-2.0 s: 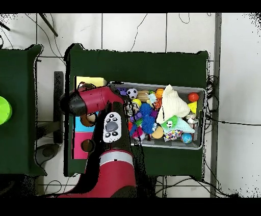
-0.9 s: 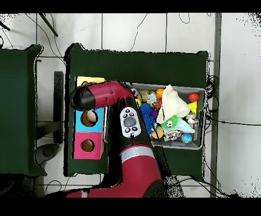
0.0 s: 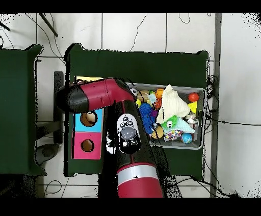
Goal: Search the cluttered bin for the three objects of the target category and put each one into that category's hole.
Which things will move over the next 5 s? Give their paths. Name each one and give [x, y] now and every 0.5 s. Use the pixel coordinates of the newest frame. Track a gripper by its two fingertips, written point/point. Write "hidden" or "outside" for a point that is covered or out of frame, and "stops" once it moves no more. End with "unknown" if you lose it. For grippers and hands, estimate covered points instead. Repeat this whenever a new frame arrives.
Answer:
gripper: [91, 85]/[91, 85] [85, 88]/[85, 88] [96, 86]/[96, 86] [110, 83]/[110, 83] [115, 88]/[115, 88] [116, 92]/[116, 92] [121, 99]/[121, 99] [123, 102]/[123, 102] [120, 101]/[127, 104] [119, 101]/[127, 104] [118, 104]/[126, 107]

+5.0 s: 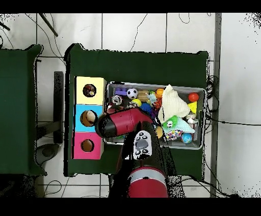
multicolored patterned pouch: [117, 116] [117, 116] [117, 116] [117, 116] hidden [121, 113] [121, 111] [121, 108] [120, 105] [117, 103] [107, 98]
gripper: [118, 105]/[125, 107] [116, 113]/[124, 115] [116, 115]/[124, 117] [117, 115]/[124, 117] [123, 115]/[123, 115] [125, 114]/[125, 115] [125, 111]/[126, 111] [125, 108]/[125, 108] [124, 106]/[124, 106] [120, 104]/[120, 104] [110, 98]/[110, 98]

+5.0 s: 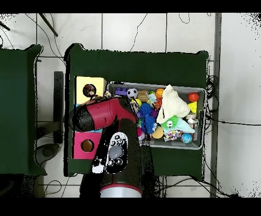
multicolored patterned pouch: [107, 98] [102, 98] [102, 98] [102, 98] [105, 97] [112, 92] [113, 91] [105, 92] [93, 93] [90, 92] [90, 92]
gripper: [110, 98]/[110, 98] [106, 97]/[106, 97] [106, 97]/[106, 97] [106, 97]/[106, 97] [108, 96]/[108, 96] [116, 91]/[116, 91] [116, 91]/[117, 91] [108, 93]/[109, 93] [96, 93]/[96, 93] [94, 92]/[94, 92] [96, 92]/[96, 92]

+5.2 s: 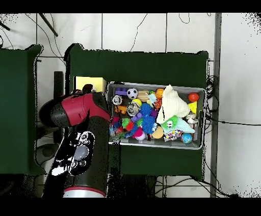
gripper: [95, 92]/[96, 92] [90, 90]/[91, 90] [90, 90]/[90, 90] [94, 91]/[94, 91] [93, 91]/[93, 91] [90, 90]/[91, 90] [90, 90]/[91, 91] [91, 90]/[91, 90] [91, 88]/[92, 88] [93, 88]/[93, 88] [92, 86]/[92, 86]

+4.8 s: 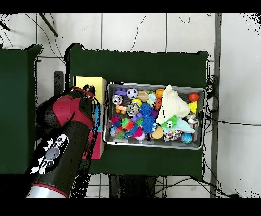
gripper: [92, 87]/[93, 87] [92, 86]/[92, 86] [93, 84]/[93, 84] [95, 83]/[96, 83] [95, 83]/[97, 84] [92, 84]/[98, 87] [91, 86]/[97, 88] [91, 86]/[97, 89] [90, 87]/[96, 90] [92, 88]/[94, 89] [93, 86]/[93, 86]

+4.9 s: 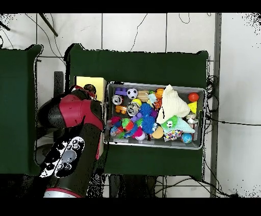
gripper: [93, 87]/[93, 87] [91, 85]/[93, 86] [88, 83]/[96, 87] [88, 83]/[96, 87] [88, 83]/[96, 87] [98, 82]/[107, 87] [120, 75]/[128, 81] [126, 76]/[134, 81] [128, 78]/[135, 83] [133, 84]/[140, 89] [134, 87]/[142, 92]

